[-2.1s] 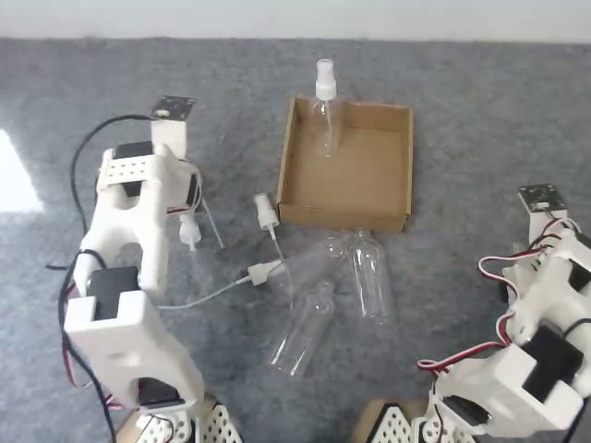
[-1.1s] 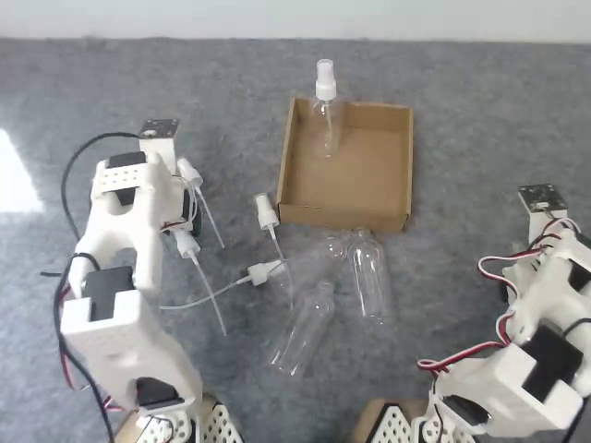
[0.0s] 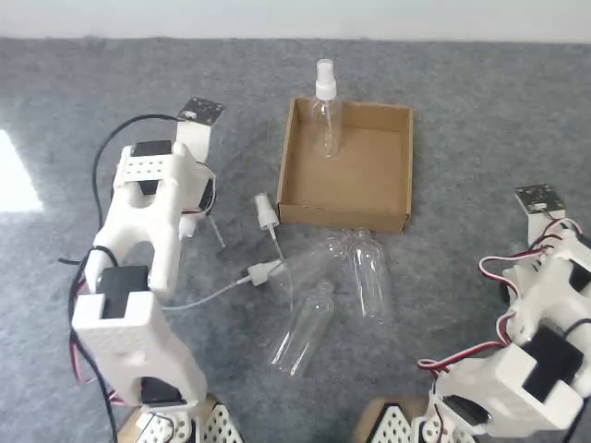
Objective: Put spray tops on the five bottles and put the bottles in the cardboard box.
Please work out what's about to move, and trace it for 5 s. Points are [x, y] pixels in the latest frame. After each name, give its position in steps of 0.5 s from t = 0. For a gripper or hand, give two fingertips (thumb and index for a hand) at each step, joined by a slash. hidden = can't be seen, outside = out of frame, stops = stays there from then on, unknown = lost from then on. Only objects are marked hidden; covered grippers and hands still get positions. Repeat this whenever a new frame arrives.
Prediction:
white spray top with tube: [184, 237] [185, 244] [171, 227] [175, 227] [185, 236] [185, 236] [177, 209] [163, 163] [149, 118] [174, 117] [197, 123]
clear plastic bottle: [531, 288] [531, 288] [533, 288] [540, 292] hidden hidden hidden hidden [261, 244] [265, 245] [266, 247]
left gripper: [181, 212]/[199, 217] [185, 218]/[202, 225] [170, 201]/[189, 206] [173, 197]/[192, 201] [182, 201]/[202, 205] [183, 198]/[204, 201] [167, 171]/[189, 169] [138, 127]/[164, 119] [110, 84]/[140, 68] [136, 84]/[166, 68] [164, 88]/[192, 74]
right gripper: [506, 292]/[543, 282] [506, 292]/[543, 282] [510, 289]/[548, 281] [522, 273]/[561, 264] [524, 258]/[563, 250] [518, 250]/[555, 243] [455, 248]/[491, 236] [354, 250]/[389, 230] [253, 252]/[288, 224] [230, 248]/[272, 222] [229, 248]/[274, 223]

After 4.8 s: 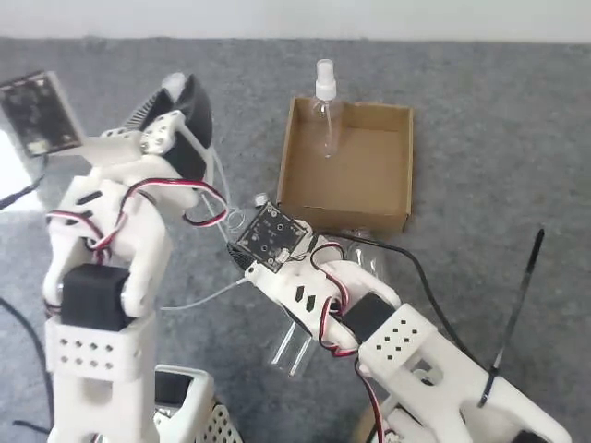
white spray top with tube: [197, 123] [198, 123] [215, 126] [217, 125] [220, 124] [219, 130] [217, 157] [243, 175] [266, 186] [269, 180] [272, 178]
clear plastic bottle: [266, 246] [267, 247] [267, 247] [267, 247] [267, 247] [268, 242] [273, 220] [280, 219] [286, 218] [289, 215] [290, 214]
left gripper: [163, 89]/[192, 75] [164, 88]/[193, 74] [186, 89]/[215, 78] [188, 88]/[218, 76] [190, 87]/[221, 75] [189, 93]/[219, 82] [187, 124]/[215, 115] [215, 143]/[244, 139] [242, 155]/[272, 155] [245, 156]/[288, 163] [240, 152]/[291, 162]
right gripper: [229, 247]/[273, 222] [230, 248]/[274, 223] [230, 248]/[274, 223] [230, 247]/[274, 223] [230, 247]/[274, 223] [231, 242]/[274, 215] [239, 223]/[275, 188] [251, 224]/[284, 190] [260, 223]/[292, 190] [260, 214]/[296, 184] [260, 207]/[299, 180]

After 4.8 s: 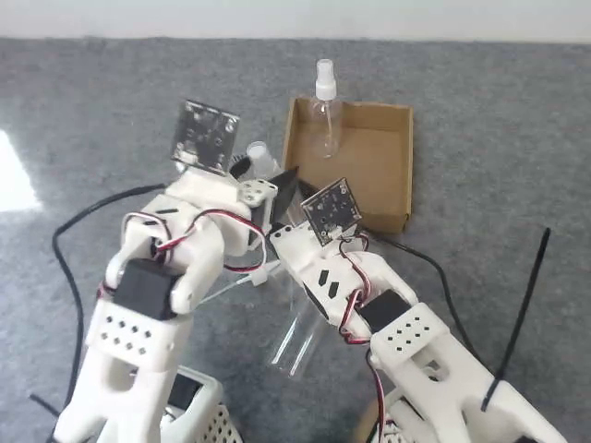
white spray top with tube: [271, 177] [274, 179] [277, 181] [269, 166] [258, 147] [276, 136] [339, 140] [400, 98] [392, 90] [387, 89] [387, 89]
clear plastic bottle: [290, 214] [290, 214] [291, 213] [284, 201] [275, 185] [291, 176] [346, 177] [398, 135] [390, 126] [385, 126] [385, 126]
left gripper: [248, 157]/[298, 167] [230, 145]/[281, 154] [212, 133]/[263, 140] [215, 156]/[266, 168] [223, 188]/[275, 205] [226, 207]/[280, 227] stops
right gripper: [260, 208]/[299, 181] [258, 205]/[298, 180] [256, 202]/[297, 178] [250, 190]/[291, 169] [242, 176]/[284, 157] [258, 164]/[302, 149] [309, 155]/[357, 146] [374, 115]/[415, 111] [369, 109]/[408, 107] [363, 108]/[405, 108] [362, 106]/[405, 107]

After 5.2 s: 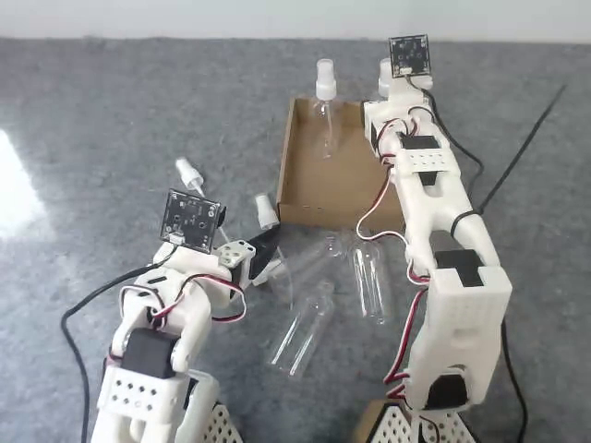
clear plastic bottle: [370, 277] [370, 277] [370, 277] [370, 277] [370, 277] hidden hidden hidden [450, 281] [507, 263] [521, 258]
left gripper: [224, 206]/[280, 223] [224, 206]/[280, 223] [224, 206]/[280, 223] [224, 206]/[280, 223] [224, 206]/[280, 223] [211, 203]/[264, 216] [199, 201]/[249, 209] [186, 198]/[234, 201] [180, 195]/[228, 197] [165, 175]/[212, 165] [163, 171]/[200, 153]
right gripper: [362, 106]/[405, 107] [365, 108]/[411, 107] [368, 98]/[416, 97] [375, 65]/[422, 63] [382, 51]/[429, 49] [373, 124]/[417, 121] [363, 197]/[405, 192] [354, 269]/[392, 264] [420, 284]/[457, 278] [485, 272]/[522, 263] [498, 269]/[536, 258]
human hand: outside [399, 441]/[394, 425] [404, 435]/[403, 413] [443, 441]/[446, 427] outside outside outside outside outside outside outside

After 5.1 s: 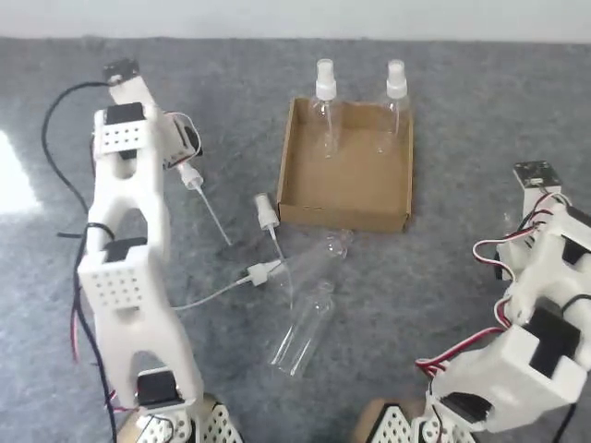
white spray top with tube: [199, 187] [200, 189] [202, 191] [207, 224] [212, 257] [212, 258] [212, 258] [212, 258] [212, 258] [209, 241] [179, 165]
clear plastic bottle: [521, 258] [520, 259] [520, 260] [521, 251] hidden hidden hidden hidden hidden hidden [387, 198]
left gripper: [163, 171]/[198, 152] [177, 171]/[205, 162] [191, 172]/[213, 172] [203, 201]/[223, 206] [211, 232]/[231, 237] [211, 233]/[232, 238] [211, 233]/[232, 238] [211, 233]/[232, 238] [211, 233]/[232, 238] [205, 217]/[227, 221] [159, 144]/[188, 139]
right gripper: [499, 269]/[536, 258] [499, 270]/[536, 259] [499, 271]/[536, 260] [500, 256]/[538, 247] [495, 244]/[534, 237] [487, 245]/[527, 238] [488, 242]/[527, 236] [492, 243]/[530, 236] [497, 244]/[533, 237] [480, 233]/[517, 225] [364, 193]/[401, 179]

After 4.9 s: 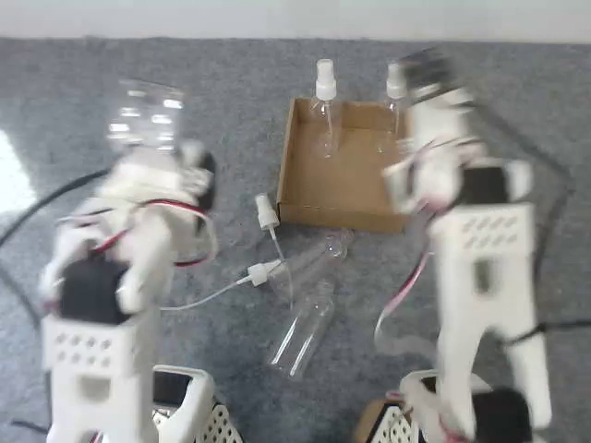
white spray top with tube: [196, 174] [111, 131] [153, 116] [165, 127] [203, 150] [219, 169] [235, 187] [242, 194] [250, 190] [260, 180] [275, 171]
clear plastic bottle: [417, 185] [267, 254] [256, 260] [254, 258] [254, 258] [258, 251] [262, 244] [265, 242] [273, 235] [284, 224] [296, 213]
left gripper: [180, 154]/[208, 152] [74, 103]/[108, 87] [116, 89]/[148, 73] [131, 99]/[162, 84] [175, 119]/[203, 108] [194, 142]/[223, 135] [212, 165]/[243, 162] [219, 173]/[251, 171] [220, 172]/[259, 173] [218, 168]/[268, 174] [205, 177]/[261, 186]
right gripper: [395, 177]/[433, 167] [237, 258]/[271, 226] [223, 264]/[259, 234] [220, 261]/[259, 232] [220, 261]/[259, 232] [227, 257]/[263, 220] [233, 252]/[268, 209] [238, 250]/[271, 206] [244, 241]/[277, 199] [251, 228]/[286, 188] [261, 209]/[299, 178]

